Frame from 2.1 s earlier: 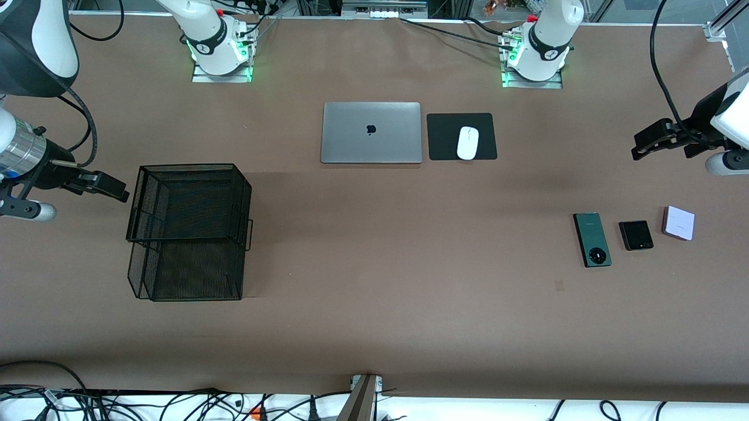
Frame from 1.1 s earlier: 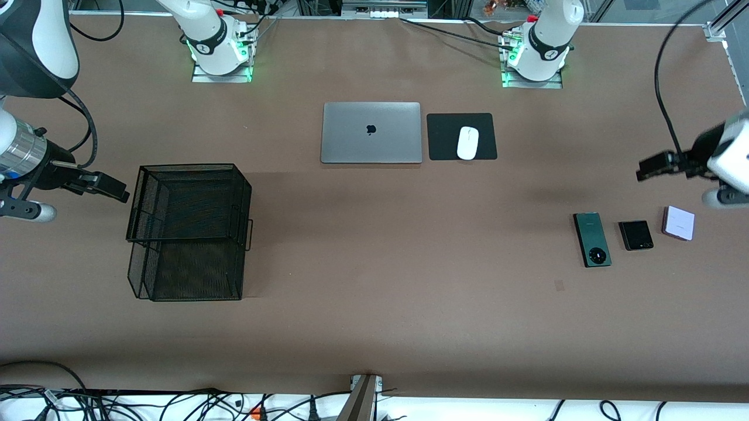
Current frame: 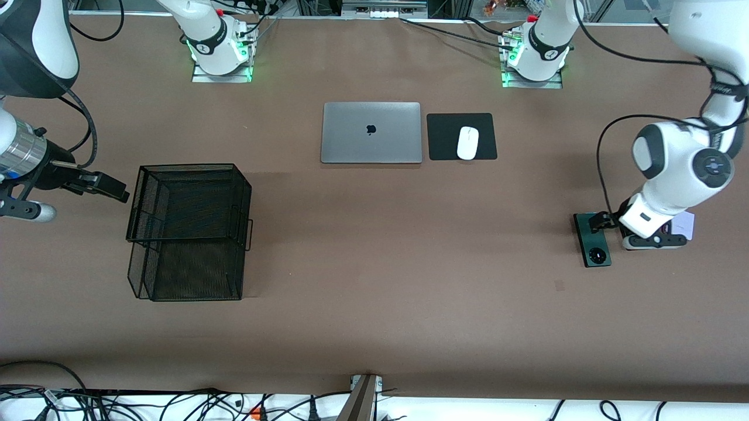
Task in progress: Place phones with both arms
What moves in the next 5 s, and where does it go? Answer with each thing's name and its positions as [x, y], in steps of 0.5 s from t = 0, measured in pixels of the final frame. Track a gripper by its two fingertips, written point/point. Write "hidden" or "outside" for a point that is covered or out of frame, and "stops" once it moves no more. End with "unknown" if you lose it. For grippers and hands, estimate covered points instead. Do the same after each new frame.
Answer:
dark green smartphone: [592, 240] [592, 240] [592, 240] [592, 240] [589, 250] [557, 258] [509, 251] [423, 236] [370, 228] [346, 226] [346, 226]
robot's left gripper: [594, 230]/[627, 229] [577, 237]/[607, 235] [576, 238]/[606, 235] [578, 239]/[603, 237] [576, 247]/[601, 245] [547, 257]/[571, 253] [498, 253]/[522, 247] [408, 233]/[432, 227] [347, 219]/[371, 217] [333, 221]/[358, 220] [332, 227]/[363, 226]

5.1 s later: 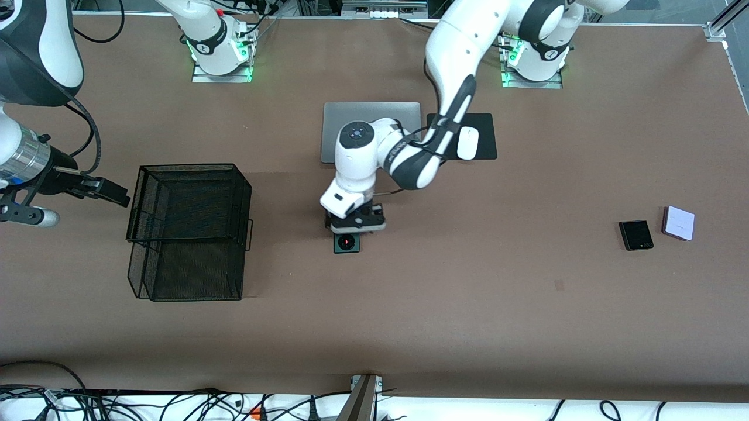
dark green smartphone: [346, 226] [346, 226] [346, 226] [346, 226] [346, 226] [346, 226] [346, 226] [346, 226] [346, 226] [345, 227] [317, 229]
robot's left gripper: [337, 232]/[368, 229] [407, 242]/[439, 232] [493, 242]/[527, 234] [567, 247]/[602, 242] [619, 237]/[653, 236] [622, 231]/[651, 233] [622, 233]/[650, 235] [622, 234]/[650, 235] [623, 233]/[651, 235] stops
robot's right gripper: [87, 195]/[126, 203] [146, 207]/[184, 210] [282, 220]/[316, 221] [317, 228]/[348, 228] [323, 230]/[353, 229] [327, 233]/[357, 231] [329, 233]/[358, 231] [332, 232]/[361, 229] [333, 232]/[361, 230] [335, 233]/[360, 229] [324, 234]/[350, 231]

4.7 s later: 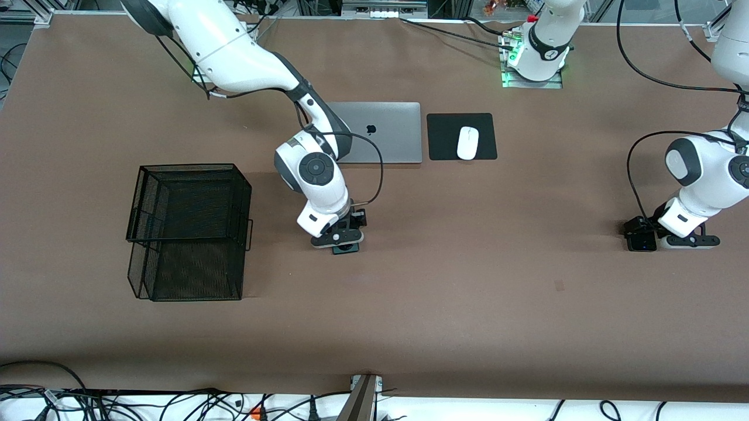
dark green smartphone: [345, 227] [291, 231] [219, 221] [178, 207] [164, 196] stops
black folded flip phone: [639, 236] [641, 237] [641, 240] [611, 245] [562, 250] [483, 235] hidden hidden hidden [355, 220] [355, 219]
robot's left gripper: [628, 235]/[658, 235] [628, 237]/[653, 236] [628, 239]/[653, 238] [624, 251]/[650, 250] [556, 253]/[583, 249] [473, 234]/[499, 229] [397, 209]/[423, 203] [367, 223]/[391, 217] [348, 227]/[373, 222] [342, 219]/[366, 215] [341, 227]/[371, 221]
robot's right gripper: [331, 233]/[356, 229] [296, 235]/[323, 234] [195, 229]/[228, 231] [147, 202]/[177, 202] [150, 199]/[178, 198] [151, 201]/[179, 201] [145, 204]/[179, 204] [132, 206]/[168, 205] stops

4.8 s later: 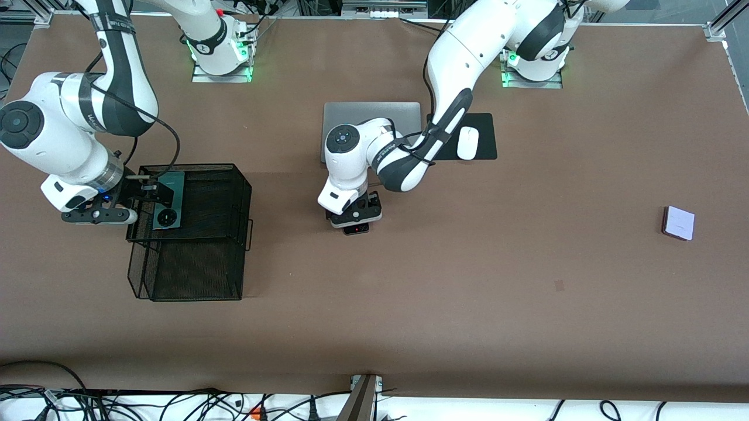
black folded flip phone: [355, 219] [355, 219] [355, 219] [355, 219] [355, 219] [355, 219] [355, 219] [355, 219] [354, 219] [316, 220] [279, 221]
lilac folded flip phone: [679, 222] [679, 222] [679, 222] [679, 222] [679, 222] [679, 222] [679, 222] [679, 222] [678, 222] [655, 234] [632, 245]
robot's left gripper: [339, 221]/[368, 215] [359, 238]/[389, 229] [434, 251]/[465, 241] [520, 245]/[552, 238] [609, 233]/[643, 233] [657, 219]/[690, 224] [669, 218]/[699, 227] [664, 221]/[694, 231] [662, 222]/[691, 234] [667, 225]/[692, 235] [646, 239]/[671, 247]
robot's right gripper: [132, 205]/[169, 205] [135, 205]/[172, 205] [193, 204]/[231, 207] [299, 218]/[334, 221] [331, 227]/[363, 227] [338, 226]/[368, 222] [339, 226]/[368, 221] [340, 225]/[370, 220] [341, 224]/[370, 219] [344, 224]/[368, 220] [308, 235]/[336, 233]

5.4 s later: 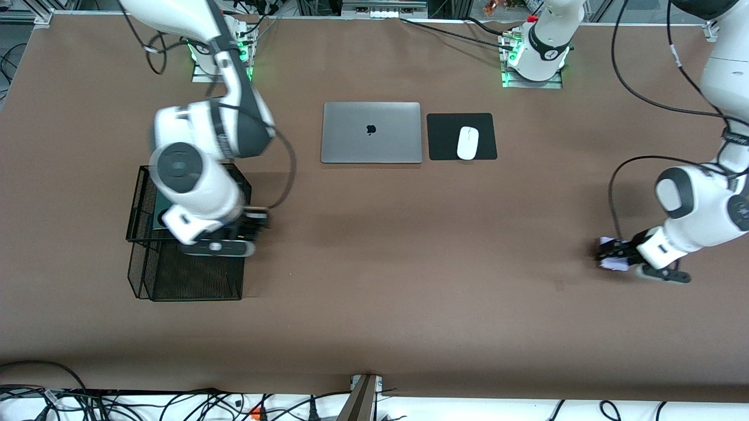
black folded flip phone: [248, 222] [197, 208] [201, 199] stops
lilac folded flip phone: [613, 254] [532, 255] [444, 233] hidden hidden hidden hidden hidden [358, 202] hidden hidden
robot's left gripper: [598, 258]/[622, 263] [518, 263]/[542, 260] [418, 232]/[443, 226] [400, 221]/[425, 215] [369, 221]/[393, 215] [356, 220]/[380, 213] [345, 212]/[373, 207] [411, 239]/[444, 230] [520, 232]/[557, 226] [621, 209]/[663, 206] [669, 178]/[718, 173]
robot's right gripper: [226, 225]/[257, 227] [186, 206]/[214, 210] [192, 197]/[218, 200] [188, 197]/[220, 201] [168, 204]/[203, 209] [148, 205]/[184, 211] [148, 205]/[184, 211] [164, 203]/[201, 207] [282, 199]/[316, 194] [343, 215]/[372, 208] [348, 215]/[377, 208]

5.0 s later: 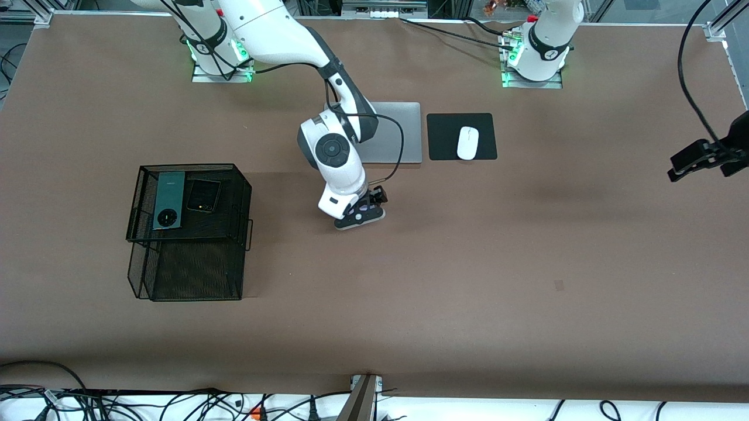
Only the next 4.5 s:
lilac folded flip phone: hidden hidden hidden hidden hidden [245, 232] [184, 247] [185, 257] [183, 262] [181, 268]
robot's left gripper: [671, 176]/[721, 171] [670, 152]/[719, 149] [659, 125]/[709, 125] [676, 146]/[727, 142] stops
robot's right gripper: [348, 215]/[377, 207] [350, 214]/[378, 203] [347, 215]/[375, 204] [348, 214]/[372, 203] [328, 232]/[354, 225] [217, 244]/[251, 242] [162, 247]/[195, 249] [172, 261]/[201, 264] [171, 265]/[199, 268] [172, 271]/[200, 273]

